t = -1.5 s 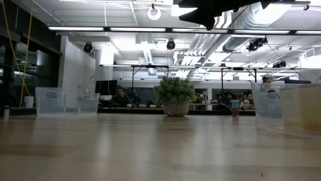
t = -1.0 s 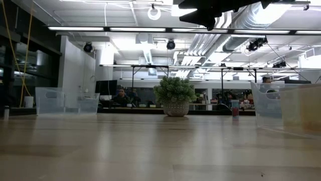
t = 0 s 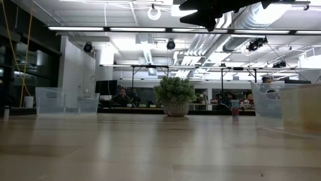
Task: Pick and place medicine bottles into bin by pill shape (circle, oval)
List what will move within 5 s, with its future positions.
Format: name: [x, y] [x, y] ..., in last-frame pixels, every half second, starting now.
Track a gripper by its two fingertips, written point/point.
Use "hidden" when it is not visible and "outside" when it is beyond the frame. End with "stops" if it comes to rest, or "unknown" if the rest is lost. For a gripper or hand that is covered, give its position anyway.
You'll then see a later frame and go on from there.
pink medicine bottle: hidden hidden [61, 43] [103, 46] [120, 41] [131, 35] [136, 33] [136, 33] [136, 32] stops
robot's left gripper: outside outside [57, 37]/[46, 32] [111, 49]/[109, 47] [124, 38]/[123, 36] [132, 32]/[132, 28] [135, 30]/[135, 26] [135, 30]/[135, 26] [135, 30]/[135, 26] [135, 30]/[135, 26] [137, 26]/[137, 19]
robot's right gripper: [178, 10]/[179, 21] [178, 10]/[179, 21] [181, 10]/[180, 21] [173, 26]/[175, 37] [138, 34]/[144, 43] [127, 35]/[134, 42] [123, 29]/[130, 38] [125, 31]/[130, 37] [126, 32]/[129, 36] stops

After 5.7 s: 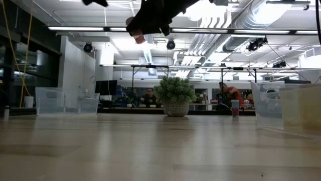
pink medicine bottle: [135, 30] [137, 3] hidden hidden hidden hidden hidden hidden [132, 2] [144, 26] [153, 33]
robot's left gripper: [108, 7]/outside [107, 6]/outside [137, 7]/outside outside outside outside outside outside outside [145, 39]/[146, 36] [157, 46]/[157, 44]
robot's right gripper: [127, 32]/[130, 35] outside/[132, 4] outside outside outside outside outside outside outside outside/[160, 10] [160, 23]/[161, 35]

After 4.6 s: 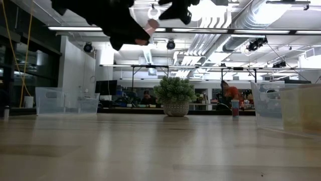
pink medicine bottle: [147, 33] [154, 34] [154, 34] [154, 33] [167, 28] [223, 17] hidden hidden hidden hidden hidden
robot's left gripper: [148, 44]/[149, 41] [157, 46]/[158, 44] [157, 46]/[157, 44] [157, 46]/[157, 44] [147, 43]/[148, 37] [133, 21]/[134, 11] [132, 21]/[134, 9] [131, 23]/[135, 13] [133, 19]/[136, 8] [134, 16]/[138, 5] [134, 16]/[138, 5]
robot's right gripper: [159, 3]/[159, 17] [160, 24]/[160, 36] [158, 23]/[158, 32] [158, 25]/[158, 30] [169, 23]/[169, 28] [213, 10]/[211, 18] outside outside outside outside outside

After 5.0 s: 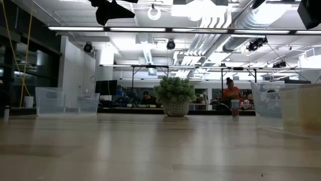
robot's left gripper: [134, 16]/[138, 5] [134, 16]/[138, 5] [137, 9]/outside outside outside [139, 6]/outside stops
robot's right gripper: outside outside outside/[248, 9] [183, 16]/[184, 33] [177, 1]/[177, 15] [177, 0]/[177, 15] [177, 1]/[177, 15] [180, 26]/[186, 38] [232, 84]/[244, 86] [229, 98]/[241, 100] [228, 104]/[241, 105]

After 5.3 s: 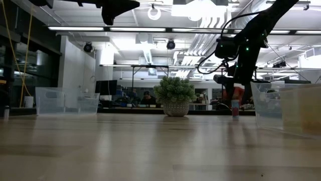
blue-labelled bottle of red pills: [235, 108] [235, 108] [235, 108] [235, 108] [235, 108] [235, 108] [229, 103] [222, 98] [215, 92] [189, 52] [156, 41]
robot's left gripper: [139, 4]/outside [139, 4]/outside [139, 5]/outside [139, 5]/outside [139, 5]/outside [139, 6]/outside [139, 6]/outside [139, 6]/outside [136, 4]/outside [127, 3]/outside [136, 23]/[136, 16]
robot's right gripper: [229, 104]/[242, 105] [229, 104]/[241, 105] [232, 106]/[245, 107] [231, 111]/[244, 113] [233, 110]/[245, 113] [230, 109]/[240, 111] [230, 110]/[238, 112] [231, 111]/[235, 111] [220, 103]/[223, 104] [193, 52]/[194, 54] [158, 41]/[159, 43]

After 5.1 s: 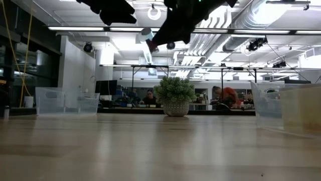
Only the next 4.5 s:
blue-labelled bottle of red pills: [150, 41] [146, 88] [143, 116] [143, 116] [143, 116] [143, 116] [143, 116] [147, 88] [142, 50] [139, 27]
robot's left gripper: [136, 23]/[135, 17] [132, 29]/[132, 25] [120, 41]/[118, 35] [110, 7]/outside [109, 6]/outside [109, 5]/outside [109, 7]/outside [99, 7]/outside [108, 24]/[109, 13] [129, 26]/[128, 16]
robot's right gripper: [154, 42]/[155, 44] [147, 38]/[148, 40] [152, 42]/[152, 45] [143, 82]/[147, 86] [148, 119]/[151, 117] [149, 124]/[151, 122] [149, 123]/[151, 122] [153, 93]/[154, 94] [141, 44]/[143, 48] [139, 31]/[141, 36]

